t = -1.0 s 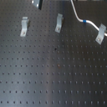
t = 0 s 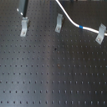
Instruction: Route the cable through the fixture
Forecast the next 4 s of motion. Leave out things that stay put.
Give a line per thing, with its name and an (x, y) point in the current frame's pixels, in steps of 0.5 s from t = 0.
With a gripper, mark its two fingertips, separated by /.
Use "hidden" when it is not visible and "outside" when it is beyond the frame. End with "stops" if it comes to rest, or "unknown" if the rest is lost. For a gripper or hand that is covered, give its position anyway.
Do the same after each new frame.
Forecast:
white cable: (78, 26) (77, 25) (73, 24) (73, 23) (73, 22) (73, 21) (72, 21) (72, 20) (73, 19)
robot gripper: outside (51, 3)/(51, 1) (51, 8)/(51, 6) (51, 11)/(52, 9) (52, 13)/(52, 11) (52, 13)/(52, 11) (52, 12)/(53, 10) (52, 14)/(53, 12) (51, 16)/(52, 15)

